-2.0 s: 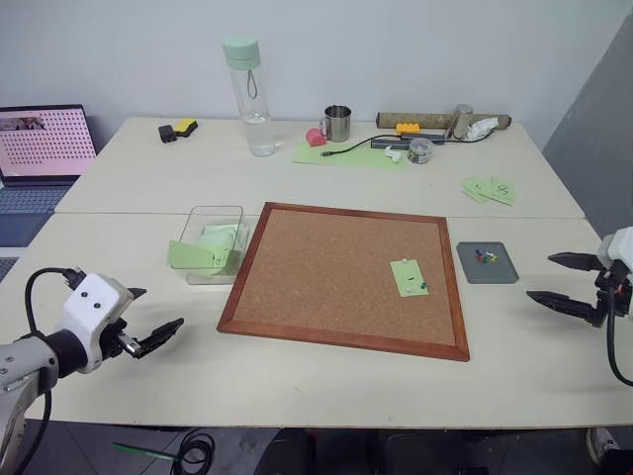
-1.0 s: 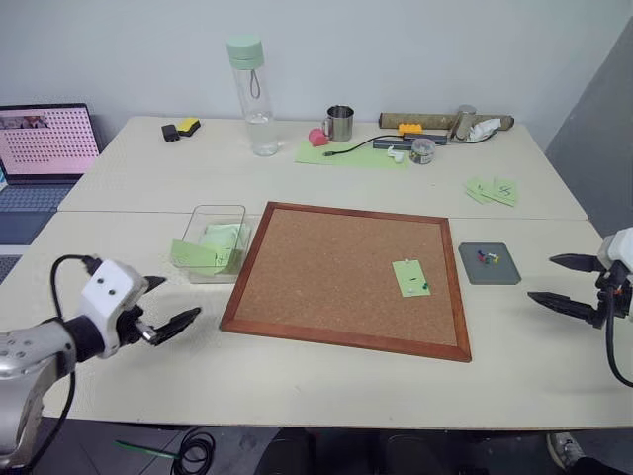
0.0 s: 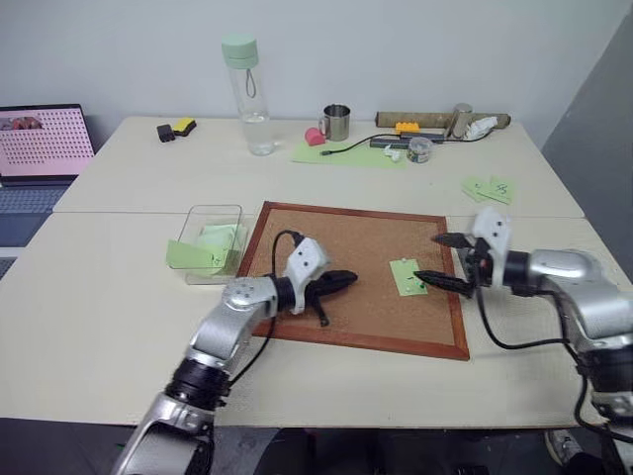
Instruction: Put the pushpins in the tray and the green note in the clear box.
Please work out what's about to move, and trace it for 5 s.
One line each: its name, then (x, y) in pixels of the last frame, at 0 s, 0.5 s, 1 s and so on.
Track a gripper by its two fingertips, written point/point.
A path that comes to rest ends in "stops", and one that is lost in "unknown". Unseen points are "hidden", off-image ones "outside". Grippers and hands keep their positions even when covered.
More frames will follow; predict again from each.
light blue pushpin: (404, 260) (405, 260) (404, 260) (402, 249) (437, 253) (472, 256) (487, 255) hidden hidden hidden (485, 255)
green pushpin: (422, 285) (423, 286) (422, 286) (421, 285) (421, 285) (421, 285) (421, 285) (421, 285) (420, 285) (425, 272) (468, 264)
right gripper: (430, 238)/(412, 273) (413, 242)/(398, 268) (404, 257)/(401, 262) (401, 247)/(399, 250) (441, 251)/(433, 257) (481, 254)/(468, 264) (469, 256)/(452, 276) (430, 268)/(419, 286) (422, 281)/(418, 287) (424, 270)/(422, 273) (468, 261)/(466, 264)

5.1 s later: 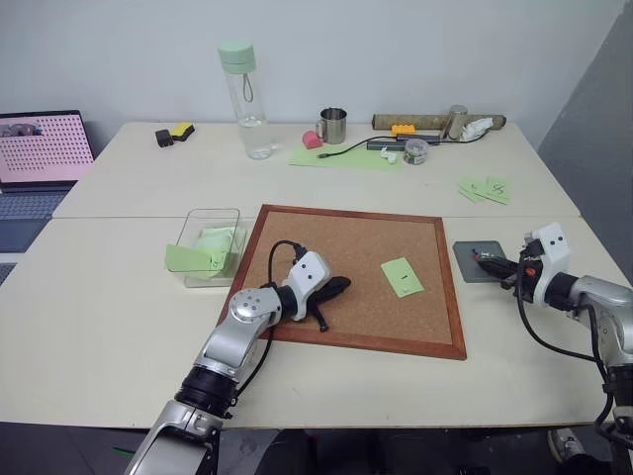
green paper note: (403, 277) (403, 277) (403, 277) (403, 277) (403, 274) (403, 260) (402, 246) (392, 230) (389, 233) (384, 235) (377, 238)
white pushpin: (405, 289) (405, 289) (405, 289) (405, 289) (404, 286) (405, 272) (404, 261) (395, 247) (393, 250) (392, 250) (413, 241)
left gripper: (351, 280)/(351, 283) (351, 280)/(351, 283) (351, 281)/(351, 283) (351, 281)/(351, 284) (351, 281)/(351, 284) (350, 278)/(351, 282) (350, 263)/(359, 269) (380, 248)/(392, 250) (380, 225)/(385, 223) (382, 231)/(385, 231) (376, 236)/(379, 236)
right gripper: (479, 259)/(477, 262) (492, 257)/(478, 265) (454, 265)/(437, 281) (402, 279)/(393, 297) (401, 284)/(399, 287) (403, 269)/(401, 273) (401, 258)/(401, 263) (393, 244)/(392, 250) (390, 247)/(390, 252) (389, 247)/(389, 252) (412, 238)/(410, 243)

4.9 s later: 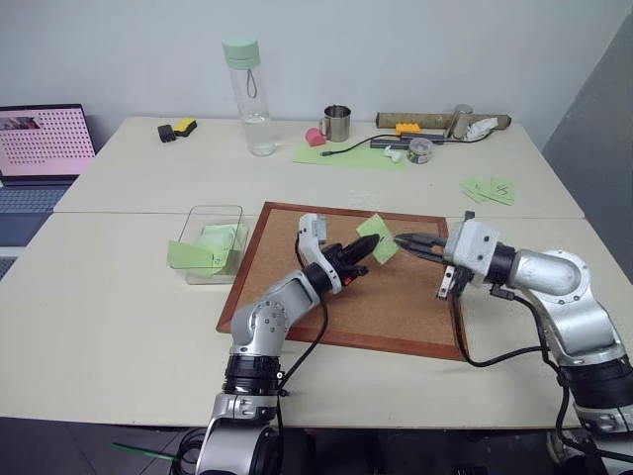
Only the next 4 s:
green paper note: (378, 238) (375, 238) (372, 236) (362, 227) (346, 212) (213, 187) (228, 240) stops
white pushpin: (397, 238) (481, 252) (488, 266) (488, 268) (488, 269) hidden hidden (491, 271) (493, 271)
left gripper: (377, 236)/(380, 236) (375, 236)/(378, 236) (371, 233)/(374, 233) (361, 223)/(364, 223) (345, 206)/(348, 205) (215, 186)/(219, 186) (195, 202)/(218, 202) (158, 218)/(197, 232) (133, 257)/(167, 287)
right gripper: (395, 236)/(394, 240) (481, 249)/(478, 252) (501, 250)/(483, 266) (509, 238)/(479, 266) (506, 225)/(477, 256) (435, 220)/(421, 265) (431, 222)/(418, 268) (463, 230)/(448, 274) (506, 237)/(487, 278)

